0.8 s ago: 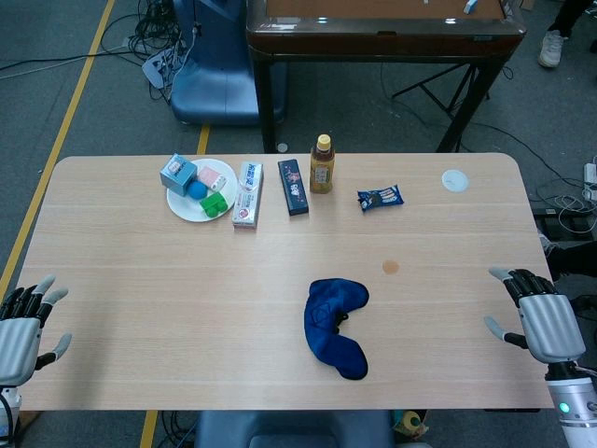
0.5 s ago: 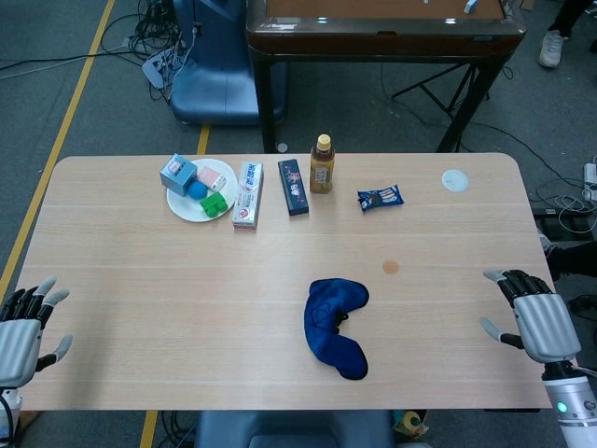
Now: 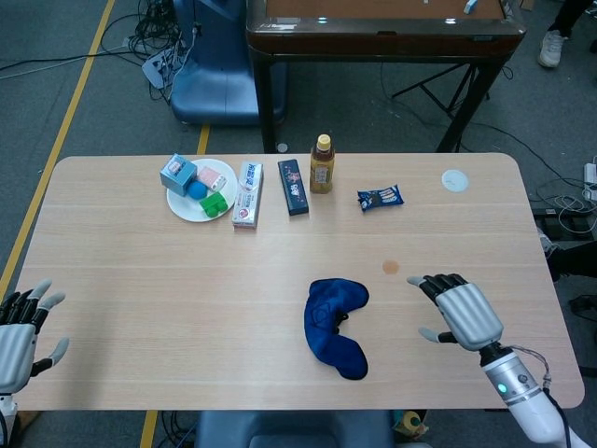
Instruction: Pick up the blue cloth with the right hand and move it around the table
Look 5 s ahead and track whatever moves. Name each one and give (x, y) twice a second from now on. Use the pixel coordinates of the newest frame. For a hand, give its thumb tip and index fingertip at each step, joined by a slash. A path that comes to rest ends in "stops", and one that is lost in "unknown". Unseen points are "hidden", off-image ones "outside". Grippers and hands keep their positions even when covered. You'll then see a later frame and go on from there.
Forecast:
blue cloth: (333, 326) (333, 326) (333, 326) (334, 326) (335, 322) (347, 298) (377, 261) (405, 257) (400, 269) (378, 281) (367, 287)
left robot hand: (66, 339)/(63, 295) (64, 342)/(61, 297) (63, 344)/(60, 301) (60, 347)/(59, 306) (58, 348)/(56, 312) (60, 348)/(59, 315) (64, 349)/(64, 316) (70, 349)/(70, 316) (70, 351)/(71, 318) (67, 353)/(68, 321) (65, 355)/(66, 323)
right robot hand: (421, 330)/(409, 279) (376, 338)/(358, 287) (347, 346)/(326, 296) (338, 349)/(318, 305) (339, 336)/(325, 303) (355, 304)/(348, 279) (382, 269)/(382, 247) (409, 262)/(410, 242) (402, 273)/(398, 252) (377, 283)/(373, 262) (364, 287)/(361, 267)

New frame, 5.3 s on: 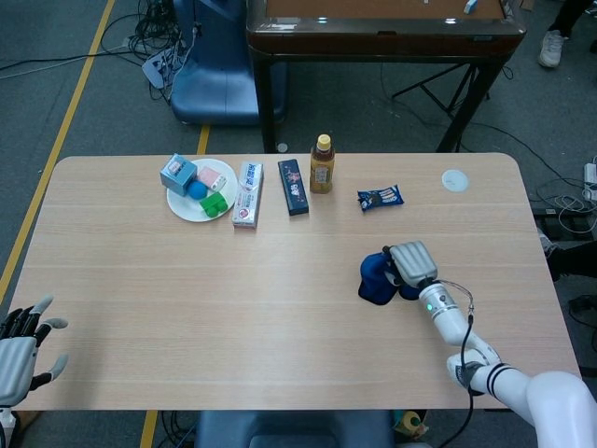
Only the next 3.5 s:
blue cloth: (386, 278) (383, 284) (359, 301) (393, 284) (380, 291) (334, 307) (323, 315) (323, 315)
right robot hand: (387, 275)/(386, 256) (382, 284)/(379, 263) (356, 300)/(353, 279) (393, 281)/(392, 261) (377, 289)/(375, 269) (335, 309)/(329, 285) (334, 318)/(313, 273) (378, 302)/(362, 248)

